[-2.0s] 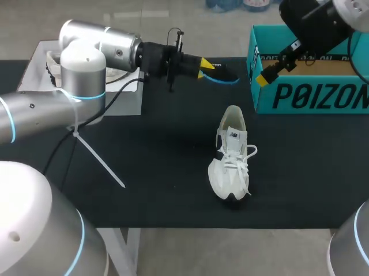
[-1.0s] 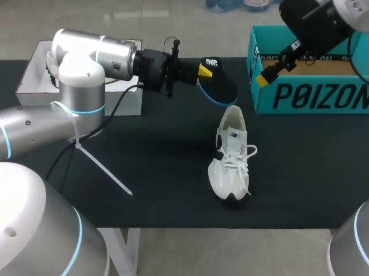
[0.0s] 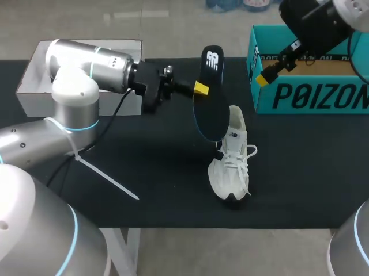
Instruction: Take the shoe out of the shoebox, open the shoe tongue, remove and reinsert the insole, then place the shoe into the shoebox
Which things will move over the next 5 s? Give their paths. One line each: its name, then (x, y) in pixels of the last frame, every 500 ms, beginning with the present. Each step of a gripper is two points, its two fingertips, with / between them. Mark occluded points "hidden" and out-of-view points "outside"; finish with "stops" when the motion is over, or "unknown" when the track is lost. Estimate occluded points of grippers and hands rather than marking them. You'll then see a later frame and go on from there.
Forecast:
black insole: (212, 94) (212, 84) (212, 74) stops
robot's left gripper: (207, 92)/(207, 93) (207, 78)/(206, 78) (209, 72)/(209, 72) stops
robot's right gripper: (260, 83)/(281, 66) (260, 83)/(281, 66) (260, 83)/(281, 66) (259, 82)/(279, 68) (256, 79)/(270, 75) (246, 74)/(257, 72) (231, 78)/(240, 76) (227, 72)/(237, 72) (217, 73)/(226, 73) (214, 72)/(220, 73) (216, 72)/(216, 72)

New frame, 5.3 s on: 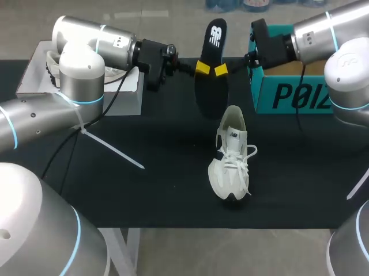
black insole: (212, 71) (214, 72) (217, 74) (218, 74) (219, 75) (219, 75) (219, 75) (219, 75) (219, 75) (219, 74) (224, 70)
robot's left gripper: (209, 71)/(208, 72) (210, 70)/(206, 79) (187, 76)/(182, 99) (180, 88)/(177, 111) (180, 88)/(177, 112) (176, 88)/(170, 114) (153, 92)/(146, 121) (147, 91)/(140, 120) stops
robot's right gripper: (216, 72)/(216, 72) (216, 74)/(216, 74) (220, 76)/(220, 76) (222, 77)/(223, 77) (223, 77)/(223, 77) (223, 77)/(223, 77) (223, 77)/(223, 77) (223, 77)/(223, 77) (223, 77)/(223, 77) (223, 77)/(223, 77) (227, 71)/(227, 71)

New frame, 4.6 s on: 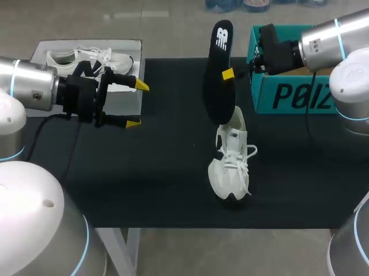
black insole: (220, 74) (225, 69) (235, 81) (236, 93) (237, 101) (237, 110) (235, 126) (234, 129) (233, 129) (233, 129) (233, 136)
robot's right gripper: (223, 76)/(224, 76) (229, 72)/(229, 72) (238, 83)/(238, 83) (241, 99)/(241, 99) (240, 103)/(240, 103) (241, 113)/(241, 113) (240, 131)/(240, 131) (234, 136)/(236, 135) (228, 124)/(238, 120) (234, 115)/(237, 114) (236, 122)/(236, 122)

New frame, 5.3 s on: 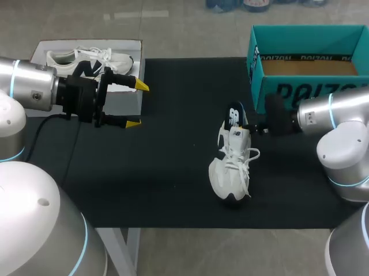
black insole: (232, 145) (233, 145) (232, 145) (231, 147) (231, 153) stops
robot's right gripper: (235, 132)/(236, 132) (232, 127)/(238, 126) (235, 119)/(238, 118) (236, 122)/(236, 122) (237, 135)/(238, 135) (233, 127)/(241, 126) (230, 122)/(245, 118) (234, 115)/(252, 110) (227, 109)/(248, 105) (228, 113)/(253, 111) (234, 119)/(244, 117)

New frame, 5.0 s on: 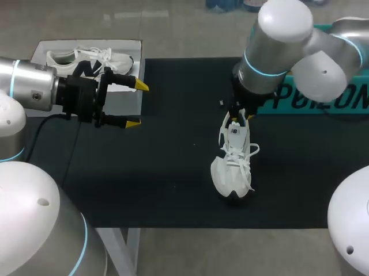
robot's right gripper: (234, 119)/(244, 117) (239, 125)/(239, 125) (236, 137)/(236, 137) (232, 140)/(232, 140) (235, 130)/(235, 130) (238, 124)/(238, 124) (235, 137)/(235, 137) (228, 137)/(242, 136) (220, 127)/(247, 125) (219, 118)/(247, 114) (232, 130)/(242, 128)

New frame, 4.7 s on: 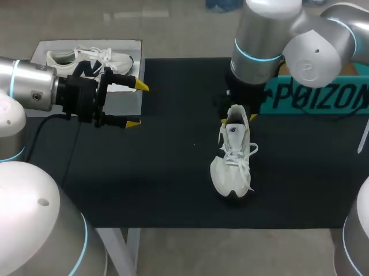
robot's right gripper: (224, 121)/(247, 118) (236, 133)/(238, 133) (234, 130)/(234, 130) (238, 120)/(238, 120) (239, 122)/(243, 117) (233, 128)/(246, 109) (233, 126)/(243, 104) (236, 121)/(239, 99) (235, 120)/(237, 100) (236, 122)/(238, 102) (236, 120)/(237, 107)

